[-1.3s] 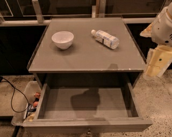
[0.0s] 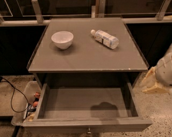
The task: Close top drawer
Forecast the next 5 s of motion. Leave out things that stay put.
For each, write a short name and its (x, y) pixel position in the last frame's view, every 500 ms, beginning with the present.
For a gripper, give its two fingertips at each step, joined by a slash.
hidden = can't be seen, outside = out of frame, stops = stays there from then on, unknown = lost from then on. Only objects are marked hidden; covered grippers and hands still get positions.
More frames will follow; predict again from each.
robot gripper with yellow fingers: (140, 85)/(142, 91) (140, 86)/(141, 92) (140, 87)/(140, 93) (132, 99)/(133, 103) (128, 106)/(128, 109) (127, 110)/(127, 113) (122, 121)/(123, 125) (117, 127)/(118, 131) (116, 129)/(116, 132) (116, 129)/(116, 133) (116, 123)/(119, 135)

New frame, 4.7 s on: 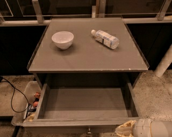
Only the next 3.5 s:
gray wooden drawer: (88, 105) (87, 101) (87, 96) (87, 92) (87, 90) (87, 90) (87, 89) (87, 86)
robot gripper with yellow fingers: (116, 129)/(116, 133) (117, 119)/(120, 136) (113, 110)/(113, 127) (108, 103)/(105, 114) (107, 101)/(107, 104) (107, 101)/(107, 104) (110, 97)/(107, 109) (114, 91)/(106, 117)

